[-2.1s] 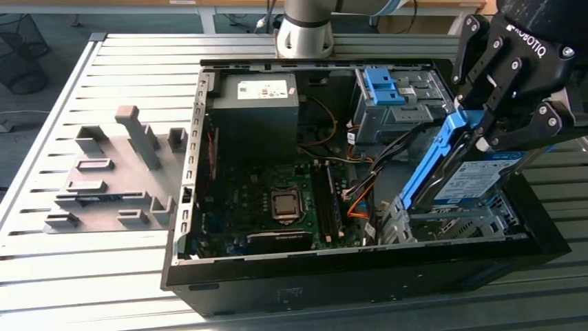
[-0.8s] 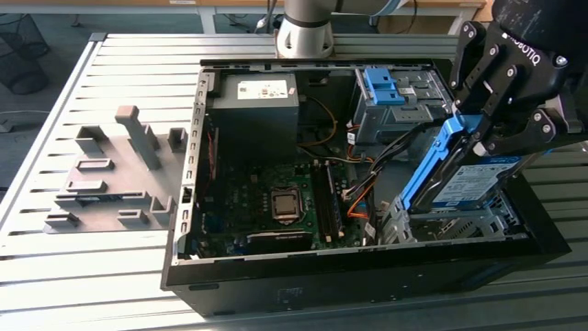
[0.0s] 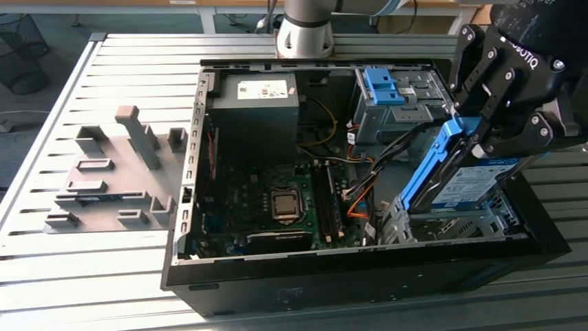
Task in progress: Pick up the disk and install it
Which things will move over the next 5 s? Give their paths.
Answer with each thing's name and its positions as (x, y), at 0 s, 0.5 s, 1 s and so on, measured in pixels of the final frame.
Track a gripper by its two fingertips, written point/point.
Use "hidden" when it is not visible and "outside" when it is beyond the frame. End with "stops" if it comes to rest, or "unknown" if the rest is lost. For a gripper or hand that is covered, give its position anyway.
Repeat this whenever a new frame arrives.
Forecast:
hard disk in blue caddy: (458, 174) (451, 184) (445, 195) (439, 205) (434, 213) stops
gripper: (456, 138)/(467, 158) (454, 143)/(465, 163) (453, 144)/(464, 164) (451, 143)/(464, 169) (447, 148)/(460, 174) (445, 156)/(455, 176) (445, 168)/(448, 174) (444, 175)/(444, 177) (441, 179)/(441, 181) stops

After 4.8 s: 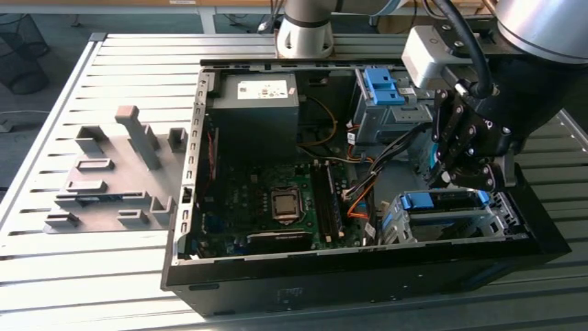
gripper: (440, 180)/(441, 181) (440, 180)/(441, 181) (447, 179)/(447, 181) (464, 179)/(465, 180) (480, 178)/(481, 179) (478, 169)/(479, 171) (473, 160)/(474, 162) (471, 157)/(472, 159) (470, 156)/(473, 162) (467, 153)/(473, 163) (465, 153)/(471, 163)

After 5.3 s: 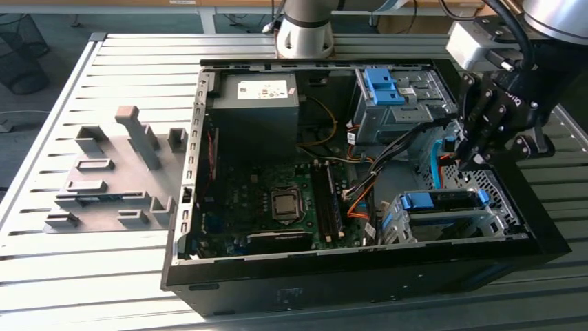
gripper: (465, 156)/(471, 166) (464, 158)/(470, 168) (466, 161)/(468, 165) (463, 163)/(465, 166) (462, 167)/(465, 171) (464, 174)/(466, 178) (462, 176)/(465, 180) (464, 180)/(466, 184) (463, 184)/(466, 188) stops

